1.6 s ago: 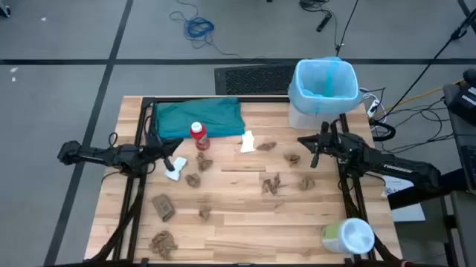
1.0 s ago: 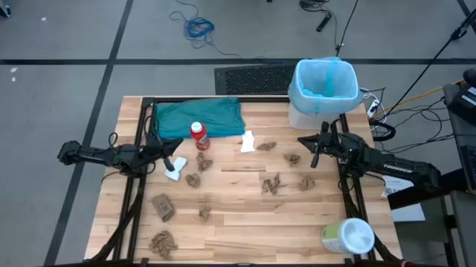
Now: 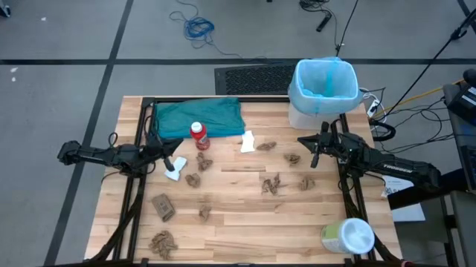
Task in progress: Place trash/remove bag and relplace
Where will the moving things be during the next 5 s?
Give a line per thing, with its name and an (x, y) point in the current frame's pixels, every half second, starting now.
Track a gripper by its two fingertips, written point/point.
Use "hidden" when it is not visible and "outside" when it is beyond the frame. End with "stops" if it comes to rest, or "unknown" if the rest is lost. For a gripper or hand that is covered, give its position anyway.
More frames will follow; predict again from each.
trash bin with blue bag: (324, 93) (324, 93) (324, 93) (324, 93) (324, 93) (324, 93) (324, 93) (324, 93) (324, 93) (315, 99) (303, 108)
robot's left gripper: (184, 140)/(184, 140) (184, 140)/(184, 140) (184, 140)/(184, 140) (184, 140)/(184, 140) (184, 140)/(184, 140) (184, 140)/(184, 140) (184, 140)/(184, 140) (184, 140)/(184, 140) (183, 138)/(183, 139) (178, 133)/(179, 136) (179, 132)/(180, 135)
robot's right gripper: (297, 139)/(297, 139) (297, 139)/(297, 139) (296, 143)/(296, 143) (296, 153)/(296, 151) (293, 159)/(296, 153) (290, 155)/(290, 155) (280, 124)/(280, 124) (314, 71)/(314, 71) (315, 80)/(321, 76) (301, 101)/(303, 99) (285, 113)/(285, 113)

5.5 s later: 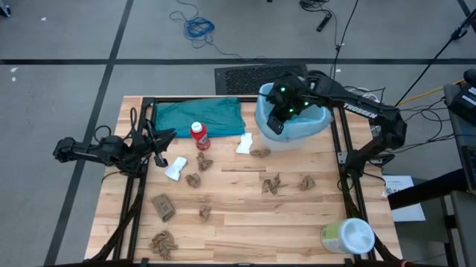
trash bin with blue bag: (292, 116) (285, 122) stops
red bottle with white cap: (200, 136) (200, 136) (200, 136) (200, 136) (200, 136) (201, 135) (201, 134) (202, 133) (202, 135) (209, 130) (216, 122)
robot's left gripper: (178, 131)/(179, 134) (178, 131)/(179, 134) (178, 132)/(179, 135) (179, 132)/(180, 135) (186, 127)/(190, 132) (196, 125)/(203, 134) (198, 123)/(206, 130) (195, 119)/(203, 127) (198, 122)/(205, 130) (204, 118)/(209, 125) (210, 109)/(214, 117)
robot's right gripper: (266, 122)/(266, 122) (257, 126)/(257, 126) (260, 118)/(260, 118) (268, 118)/(268, 117) (277, 104)/(282, 93) (278, 105)/(284, 91) (278, 106)/(284, 91) (278, 106)/(284, 91) (278, 106)/(284, 92) (279, 105)/(285, 91) (297, 83)/(299, 81)

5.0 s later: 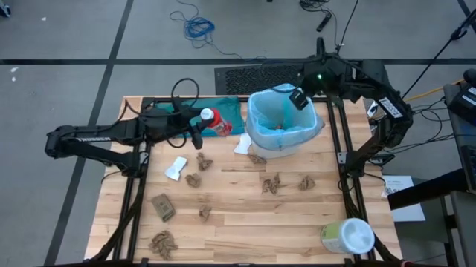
red bottle with white cap: (216, 122) (213, 113) (217, 110) (236, 105) (255, 101) (267, 109) (268, 130) stops
robot's left gripper: (210, 109)/(214, 117) (203, 101)/(207, 110) (203, 96)/(207, 107) (221, 86)/(225, 98) (245, 85)/(248, 96) (264, 76)/(267, 91) (260, 72)/(263, 88) (235, 89)/(235, 89) (226, 102)/(226, 102) (228, 122)/(228, 122) (228, 124)/(228, 124)
robot's right gripper: (297, 83)/(299, 81) (275, 130)/(275, 130) (267, 151)/(267, 151) (269, 146)/(269, 146) (266, 155)/(266, 155) (262, 156)/(263, 152) (263, 160)/(266, 152) (269, 158)/(273, 149) (303, 123)/(303, 123) (321, 119)/(321, 119) (319, 135)/(319, 135)

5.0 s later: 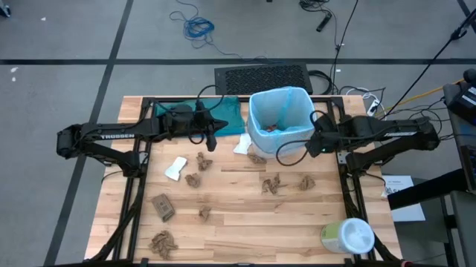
robot's left gripper: (228, 124)/(228, 124) (220, 144)/(220, 144) (226, 149)/(226, 154) (232, 149)/(231, 155) (235, 146)/(234, 151) (239, 147)/(238, 152) (237, 150)/(237, 151) (236, 150)/(235, 155) (235, 149)/(233, 155) stops
robot's right gripper: (319, 135)/(319, 135) (317, 143)/(317, 143) (317, 143)/(317, 143) (317, 142)/(317, 142) (316, 142)/(316, 142) stops

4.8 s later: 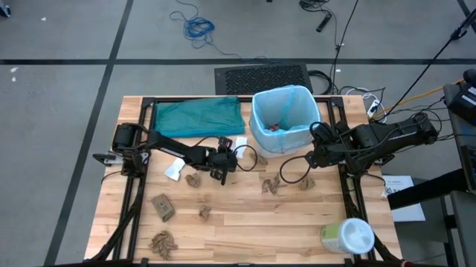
white paper wrapper: (240, 147) (240, 148) (240, 149) (236, 154) (225, 169) (222, 174) (222, 174) (222, 174) hidden (222, 171) (219, 164)
robot's left gripper: (231, 151)/(229, 157) (233, 150)/(232, 154) (233, 151)/(233, 152) (233, 158)/(233, 158) (229, 150)/(229, 150) (218, 162)/(218, 163) (229, 174)/(228, 181) (232, 175)/(232, 183) (234, 172)/(235, 180) (236, 175)/(236, 175) (237, 168)/(237, 168)
robot's right gripper: (312, 142)/(312, 142) (312, 142)/(312, 142) (312, 142)/(312, 142) (310, 146)/(310, 146) (306, 149)/(306, 149) (300, 147)/(300, 147) (296, 150)/(296, 150) stops

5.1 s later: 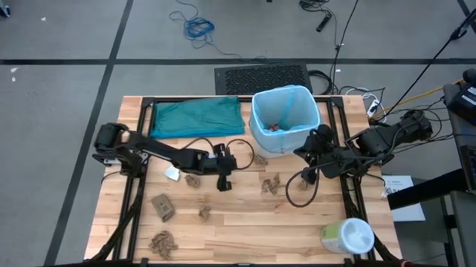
white paper wrapper: (218, 162) (217, 163) (218, 167) (219, 172) stops
crumpled brown paper: hidden hidden hidden hidden hidden hidden hidden hidden (224, 150) (239, 135) (254, 119)
robot's left gripper: (236, 166)/(236, 166) (211, 159)/(211, 159) (218, 169)/(218, 169) (229, 178)/(229, 178) (215, 168)/(215, 168) (211, 171)/(211, 173) (208, 171)/(208, 179) (209, 175)/(209, 175) (226, 145)/(226, 145) (249, 116)/(249, 116) (260, 115)/(260, 115)
robot's right gripper: (294, 153)/(294, 153) (279, 174)/(279, 174) (261, 177)/(261, 177) (258, 180)/(258, 180) (257, 181)/(257, 181) (257, 180)/(257, 180) (257, 181)/(257, 181) (260, 182)/(260, 182) (282, 148)/(282, 148) (320, 104)/(320, 104) (312, 111)/(312, 111)

